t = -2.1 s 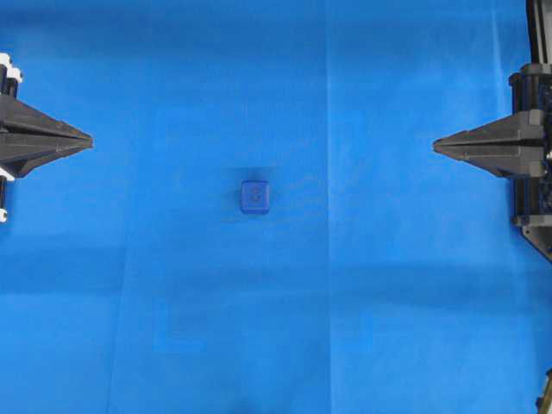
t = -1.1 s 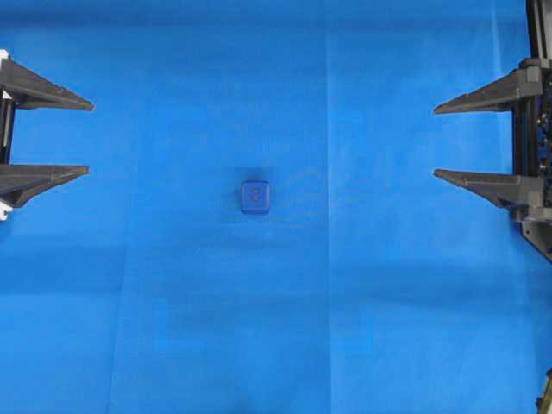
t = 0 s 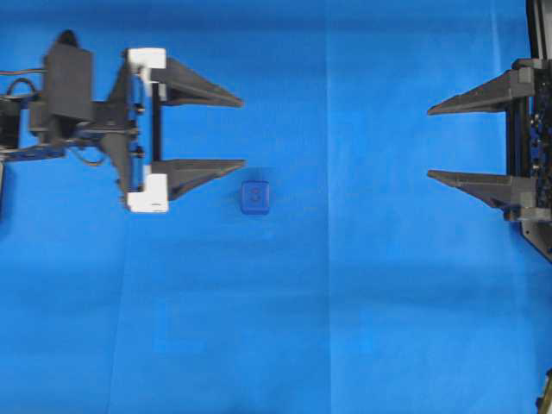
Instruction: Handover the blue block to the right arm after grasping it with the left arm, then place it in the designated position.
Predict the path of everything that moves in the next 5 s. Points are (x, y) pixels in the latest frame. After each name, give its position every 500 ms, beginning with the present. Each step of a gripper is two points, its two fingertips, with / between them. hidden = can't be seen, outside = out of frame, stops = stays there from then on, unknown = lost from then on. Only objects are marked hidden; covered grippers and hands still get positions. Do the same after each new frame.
robot's left gripper: (247, 93)/(249, 170) (280, 88)/(284, 163) (278, 110)/(282, 179) (267, 120)/(270, 188) (267, 121)/(269, 188) (267, 120)/(269, 188) (267, 120)/(269, 188) (269, 120)/(271, 187) (271, 138)/(274, 202) (268, 158)/(271, 216) (268, 173)/(272, 227)
robot's right gripper: (438, 183)/(432, 103) (438, 183)/(433, 103) (438, 183)/(432, 103) (436, 183)/(431, 104) (435, 184)/(430, 105) (435, 185)/(430, 106) (434, 186)/(429, 107) (434, 185)/(429, 107) (431, 187)/(426, 109) (428, 188)/(423, 110) (425, 188)/(421, 111)

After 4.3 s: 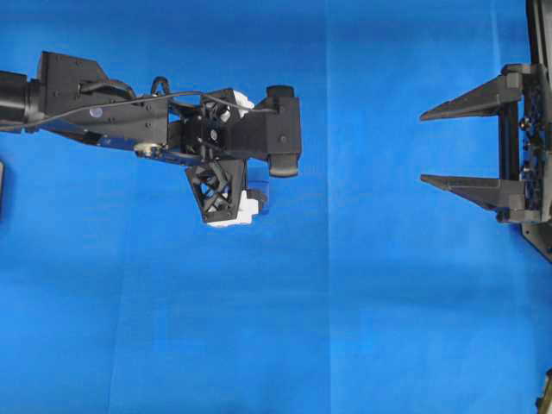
blue block: (255, 198) (255, 198) (255, 198) (255, 197) (254, 193) (251, 182) (249, 171) (247, 165) (245, 160) stops
robot's left gripper: (272, 152)/(275, 212) (269, 165)/(273, 221) (266, 176)/(271, 229) (266, 189)/(268, 219) (260, 190)/(263, 220) (261, 174)/(263, 207) (262, 161)/(264, 198) (260, 148)/(262, 187) stops

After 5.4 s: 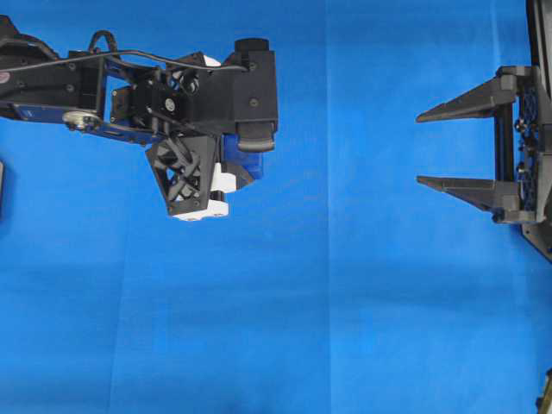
blue block: (242, 158) (236, 152) (217, 141) (213, 138) stops
robot's left gripper: (258, 146)/(260, 186) (251, 141)/(252, 182) (232, 124)/(231, 167) (226, 123)/(225, 166) stops
robot's right gripper: (424, 189)/(420, 112) (424, 189)/(420, 112) (424, 189)/(420, 112) (422, 190)/(417, 114) (422, 192)/(418, 109) (419, 170)/(423, 96) (417, 162)/(425, 107) (417, 162)/(424, 107) (415, 163)/(421, 109) (413, 164)/(419, 110) (368, 167)/(363, 116)

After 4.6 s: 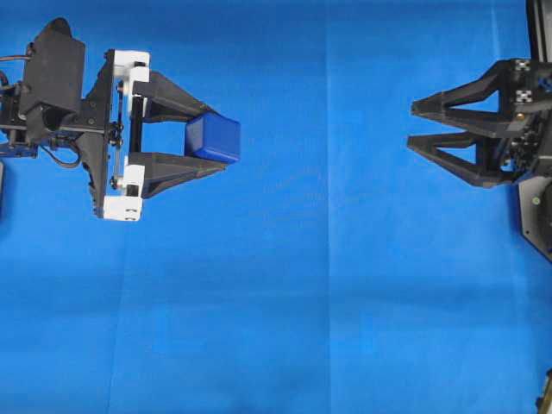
blue block: (212, 138) (212, 138) (212, 138) (212, 139) (212, 141) (211, 143) (212, 146) (235, 147) (303, 134) (330, 130) (336, 132)
robot's left gripper: (226, 121)/(225, 165) (226, 121)/(225, 165) (226, 122)/(225, 165) (225, 125)/(224, 169) (225, 126)/(224, 170) (225, 126)/(224, 170) (226, 112)/(223, 188) (224, 109)/(221, 188) (203, 107)/(198, 186) stops
robot's right gripper: (411, 165)/(416, 111) (356, 168)/(348, 118) (275, 176)/(252, 130) (219, 176)/(188, 132) (211, 170)/(185, 134) (208, 162)/(192, 139) (207, 162)/(192, 137) (231, 163)/(216, 139) (309, 151)/(300, 125) (323, 147)/(316, 120) (327, 155)/(324, 113)

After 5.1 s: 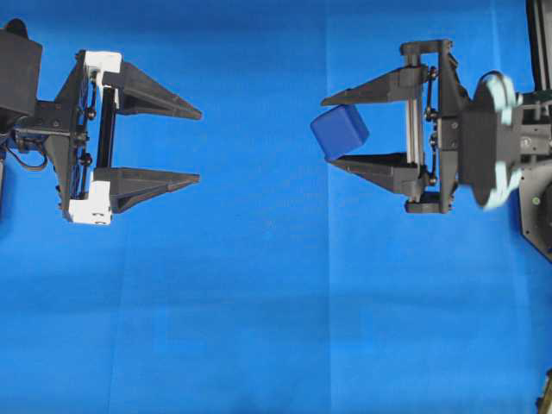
blue block: (339, 131) (347, 127) (347, 127) (348, 127) (349, 127) (355, 132) (366, 143) (346, 156) (299, 176) (260, 194) (243, 199)
robot's right gripper: (330, 154)/(329, 112) (334, 151)/(336, 111) (335, 150)/(336, 110) (335, 150)/(337, 110) (336, 152)/(338, 112) (343, 152)/(348, 115) (354, 164)/(359, 128) (332, 182)/(336, 147) (285, 200)/(288, 169) (249, 216)/(251, 187) (231, 224)/(233, 197)

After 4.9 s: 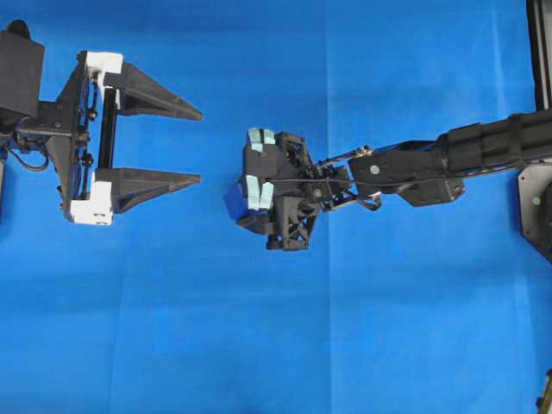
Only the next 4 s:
blue block: (244, 199) (240, 199) (252, 200) (258, 201) stops
robot's right gripper: (233, 223)/(235, 196) (228, 224)/(231, 197) (226, 232)/(233, 187) (229, 221)/(237, 172) (273, 186)/(284, 131) (327, 162)/(339, 103) (333, 160)/(344, 100) (347, 164)/(350, 99) (352, 161)/(354, 97)

